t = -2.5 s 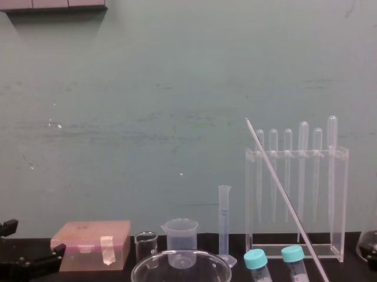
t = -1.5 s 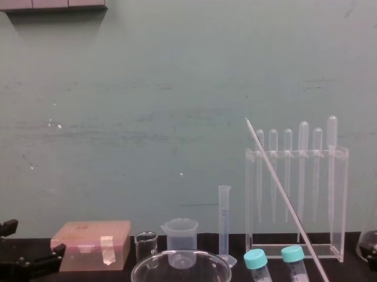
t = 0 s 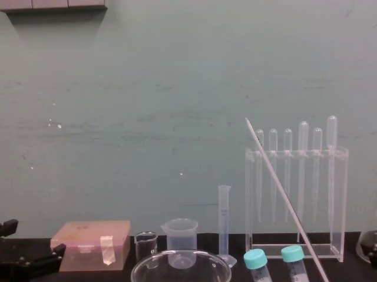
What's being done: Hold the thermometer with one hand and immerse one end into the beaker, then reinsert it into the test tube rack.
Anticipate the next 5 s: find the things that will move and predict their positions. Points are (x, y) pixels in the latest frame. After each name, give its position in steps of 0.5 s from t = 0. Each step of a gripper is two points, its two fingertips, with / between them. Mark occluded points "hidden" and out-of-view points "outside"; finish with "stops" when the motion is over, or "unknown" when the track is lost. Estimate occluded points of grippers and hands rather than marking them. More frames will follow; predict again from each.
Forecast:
glass thermometer: (294, 214) (294, 214) (294, 214) (294, 214) (294, 214) (294, 214) (297, 210) (304, 199) (332, 164) (326, 68) (201, 68)
right gripper: (363, 248)/(372, 259) (321, 208)/(323, 215) (279, 169)/(274, 171) (266, 163)/(259, 165) (260, 166)/(252, 168) (254, 169)/(246, 171) (258, 159)/(253, 161) (269, 142)/(267, 141) (309, 90)/(306, 88) outside outside

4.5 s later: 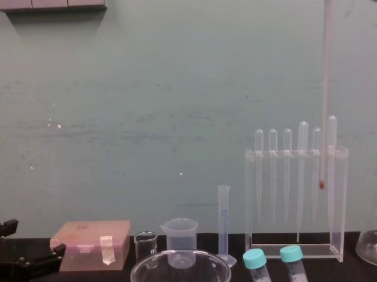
glass thermometer: (326, 68) (201, 68) (165, 118) (161, 171) (165, 190) (166, 193) stops
right gripper: outside outside (130, 68)/(126, 66) (132, 113)/(128, 112) (136, 135)/(133, 135) (137, 140)/(134, 140) (135, 142)/(132, 142) stops

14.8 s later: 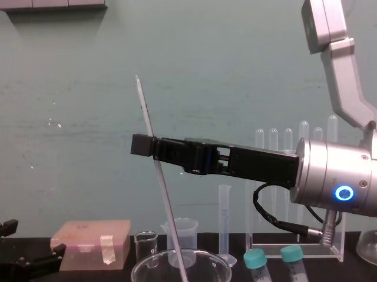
glass thermometer: (164, 195) (165, 196) (165, 196) (164, 195) (164, 194) (166, 194) (167, 194) (169, 191) (171, 184) (170, 179) (171, 177)
right gripper: (136, 144)/(133, 144) (136, 145)/(133, 145) (137, 146)/(133, 146) (136, 145)/(133, 145) (135, 143)/(132, 143) (137, 143)/(134, 143) (138, 143)/(135, 143) (140, 138)/(137, 138) (142, 129)/(139, 127) (142, 122)/(139, 120) (143, 120)/(140, 118)

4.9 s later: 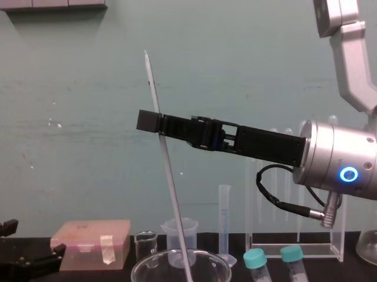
glass thermometer: (170, 178) (173, 174) (176, 170) (211, 162) (267, 150) (323, 139) (324, 147) (325, 155) (325, 164) (319, 177) (313, 191)
right gripper: (143, 122)/(139, 120) (145, 114)/(142, 113) (148, 107)/(145, 105) (184, 95)/(180, 94) (241, 81)/(237, 79) (297, 67)/(295, 65) (297, 75)/(295, 73) (297, 84)/(295, 82) (296, 94)/(293, 93) (289, 114)/(286, 113) (282, 133)/(279, 133)

